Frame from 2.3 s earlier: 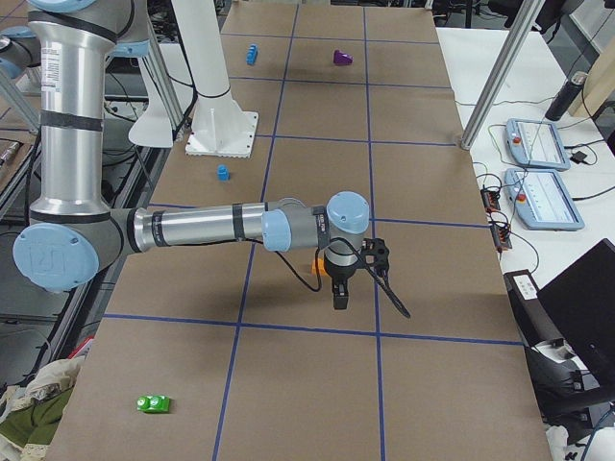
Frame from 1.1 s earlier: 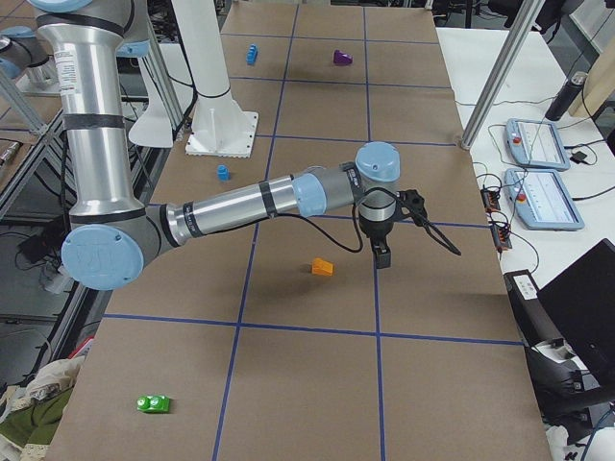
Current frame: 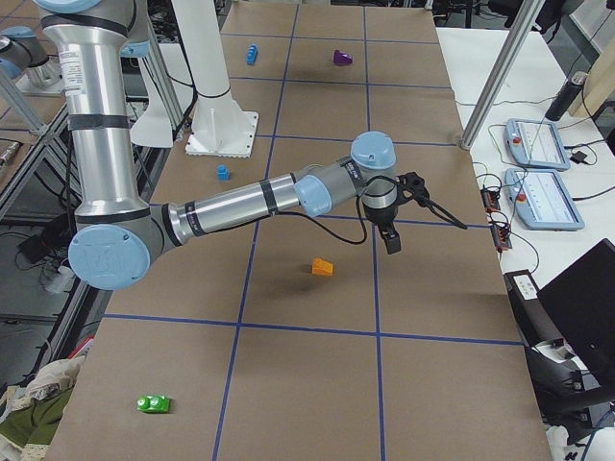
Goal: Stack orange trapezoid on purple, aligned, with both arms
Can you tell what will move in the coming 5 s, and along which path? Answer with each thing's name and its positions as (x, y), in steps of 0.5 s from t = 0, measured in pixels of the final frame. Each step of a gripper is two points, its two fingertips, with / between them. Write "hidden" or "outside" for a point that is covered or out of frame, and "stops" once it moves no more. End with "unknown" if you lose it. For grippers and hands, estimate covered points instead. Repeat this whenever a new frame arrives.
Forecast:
purple trapezoid block: (342, 58) (342, 58) (342, 58) (342, 58) (342, 58) (342, 58) (346, 61) (349, 63) (344, 86) (335, 114) (330, 122)
robot's left gripper: outside (364, 12)/(363, 20) (351, 40)/(350, 47) (342, 51)/(340, 59) (338, 54)/(337, 62) (337, 58)/(336, 63) (339, 58)/(339, 61) (347, 56)/(346, 60) (338, 86)/(337, 90) (329, 116)/(328, 121) (318, 127)/(317, 132)
robot's right gripper: (378, 224)/(391, 250) (370, 216)/(384, 240) stops

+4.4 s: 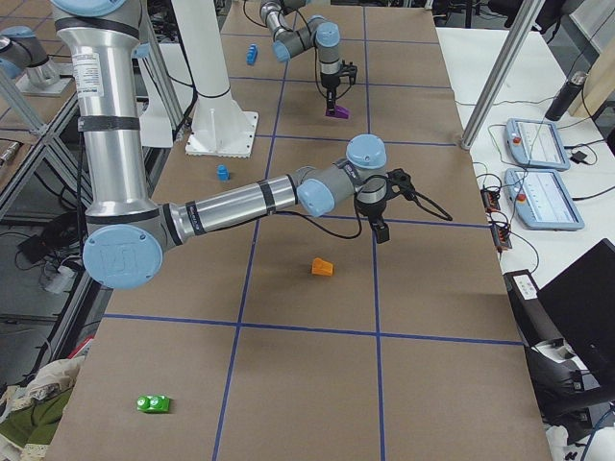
purple trapezoid block: (336, 111) (331, 120) (326, 128) (323, 134) stops
robot's left gripper: (331, 110)/(330, 115) (320, 125)/(319, 131) (316, 129)/(315, 135) (317, 134)/(316, 139) (317, 134)/(316, 139) (319, 125)/(315, 138) (320, 85)/(315, 97) (339, 38)/(331, 49) (350, 17)/(341, 27) stops
robot's right gripper: (367, 216)/(380, 240) (367, 216)/(380, 240) (367, 216)/(380, 240) (367, 216)/(380, 240) (367, 216)/(380, 240) (366, 217)/(379, 241) (356, 228)/(367, 253) (343, 234)/(347, 260) (329, 247)/(330, 272) (324, 254)/(325, 279) (321, 257)/(322, 275)

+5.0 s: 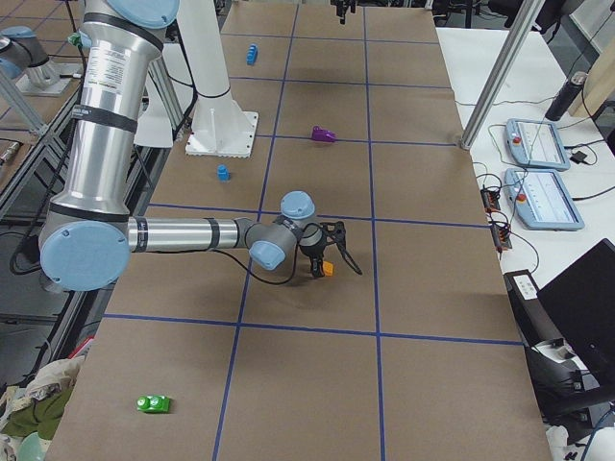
orange trapezoid block: (322, 267) (323, 265) (337, 242) (343, 197) (346, 148) (337, 132) (327, 120) (323, 119) stops
robot's left gripper: (351, 16)/(341, 26) (350, 16)/(341, 26) (352, 5)/(345, 16) outside outside stops
robot's right gripper: (321, 257)/(322, 275) (321, 262)/(321, 271) (333, 241)/(334, 250) (351, 189)/(352, 196) (345, 144)/(345, 150) (328, 118)/(328, 124) (322, 112)/(321, 117) (321, 118)/(320, 123) stops

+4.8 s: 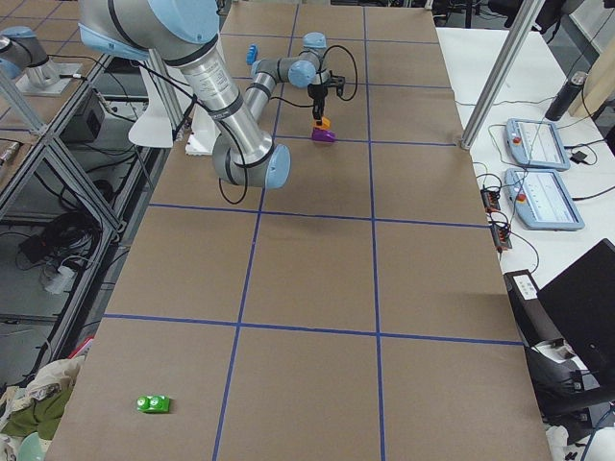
robot's right gripper: (320, 120)/(319, 125) (320, 120)/(319, 125) (319, 121)/(318, 126) (318, 124)/(317, 129) (317, 125)/(317, 130) (318, 126)/(317, 130) (318, 127)/(318, 133) (318, 129)/(318, 135) (318, 122)/(318, 136) (329, 115)/(329, 130) (360, 120)/(364, 137)

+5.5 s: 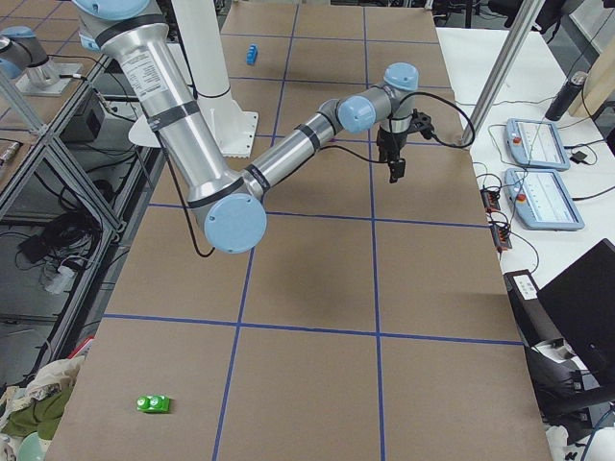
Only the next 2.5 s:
robot's right gripper: (382, 163)/(393, 183) (378, 231)/(392, 257) (337, 288)/(345, 320) (338, 287)/(345, 320) (338, 278)/(344, 311) (338, 282)/(345, 314)

